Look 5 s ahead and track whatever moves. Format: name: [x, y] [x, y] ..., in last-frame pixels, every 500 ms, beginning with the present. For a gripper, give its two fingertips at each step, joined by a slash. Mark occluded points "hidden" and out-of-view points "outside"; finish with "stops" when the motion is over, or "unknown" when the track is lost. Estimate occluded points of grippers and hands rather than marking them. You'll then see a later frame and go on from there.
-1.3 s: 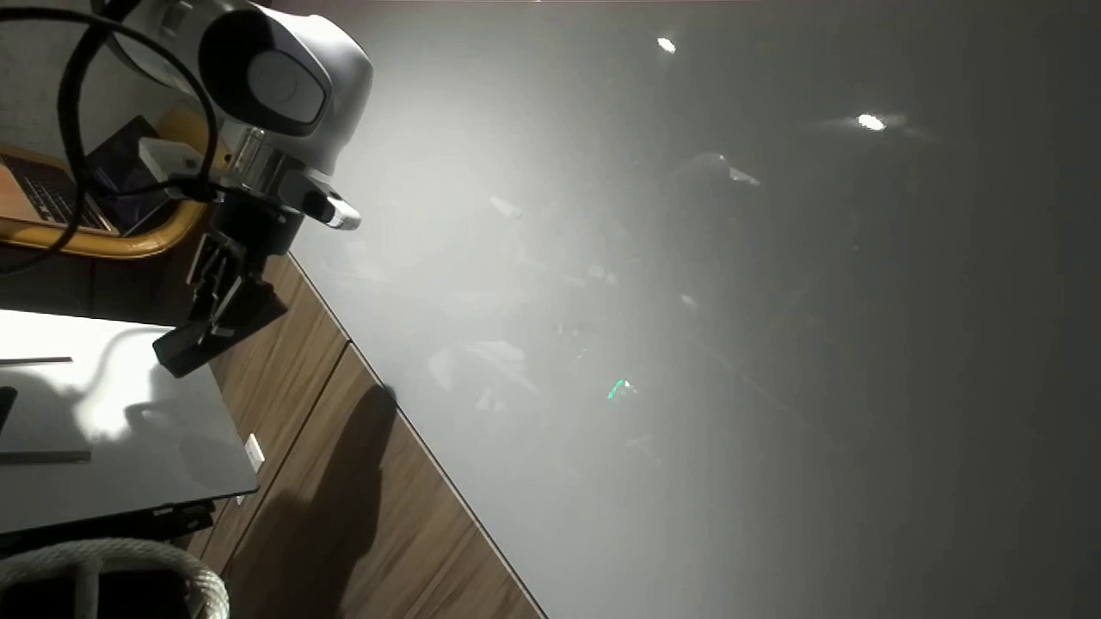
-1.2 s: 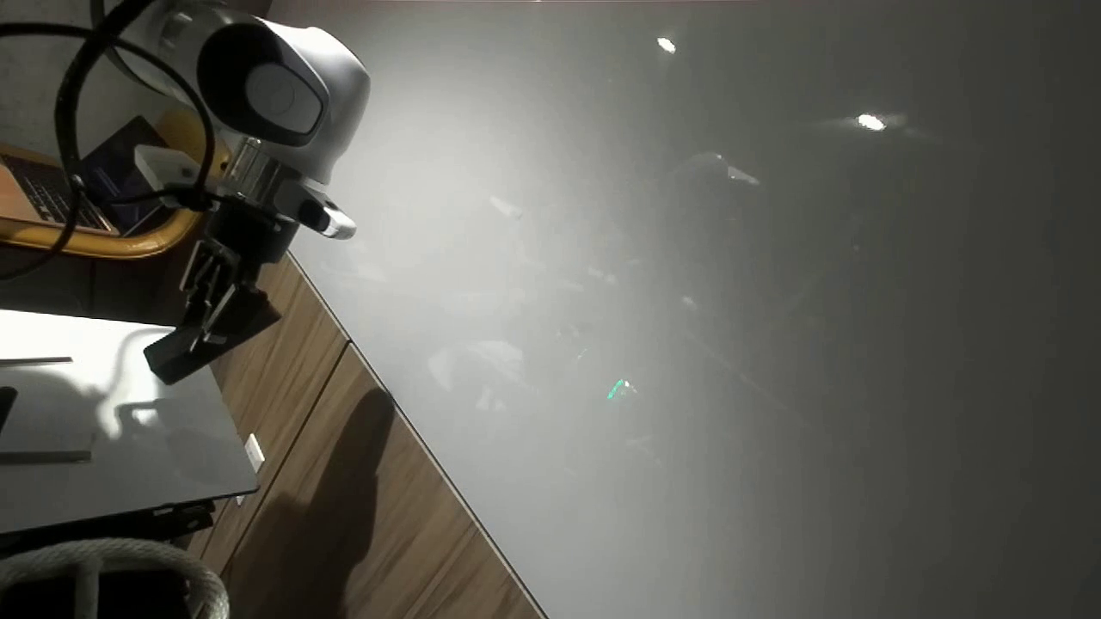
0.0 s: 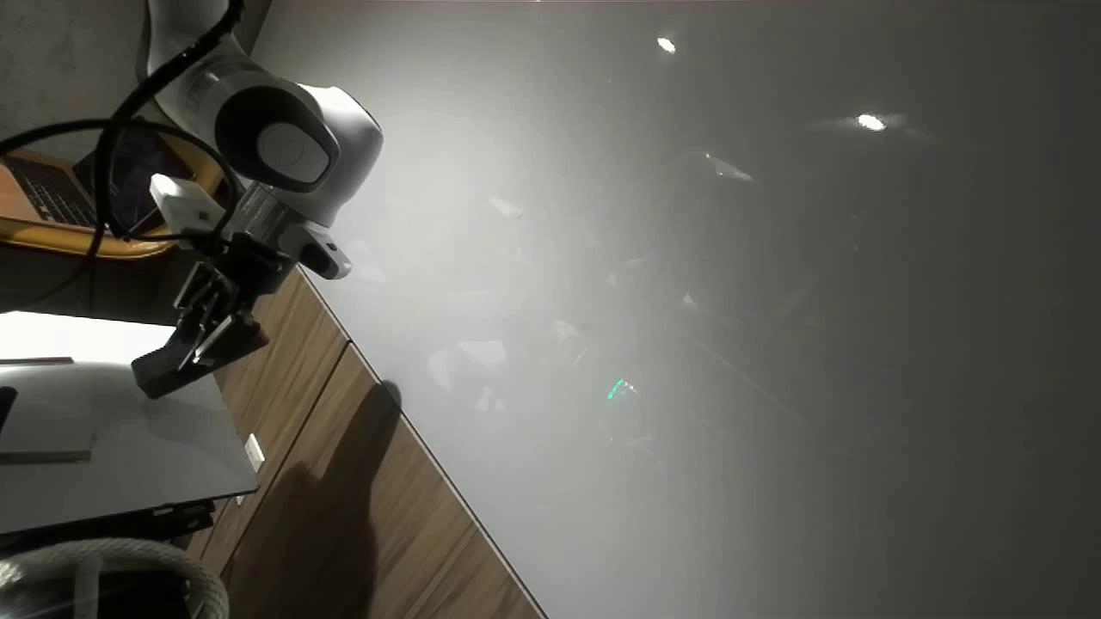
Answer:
black whiteboard eraser: [200, 356] [200, 358] [202, 360] [203, 361] [203, 361] [203, 361] [201, 363] [193, 369] [201, 387] [206, 402] [206, 402]

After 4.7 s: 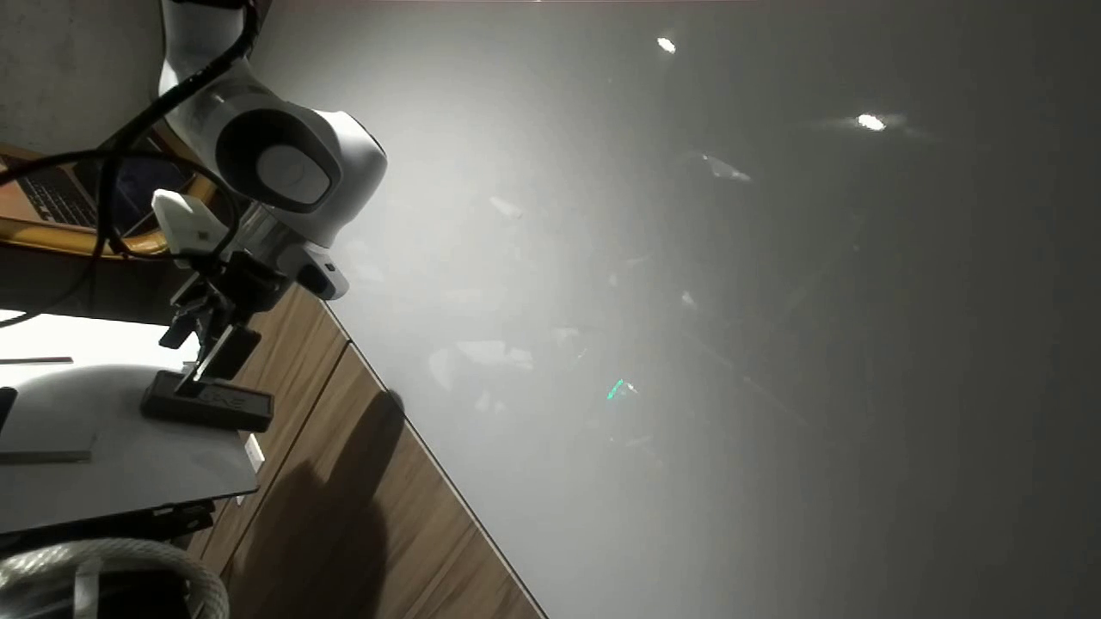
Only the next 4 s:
gripper: [185, 394]/[168, 350] [190, 394]/[173, 350] [209, 399]/[188, 356] [207, 410]/[183, 367] [207, 411]/[182, 369] [203, 421]/[177, 378] [194, 431]/[169, 387] [205, 423]/[179, 379] [253, 365]/[224, 327]

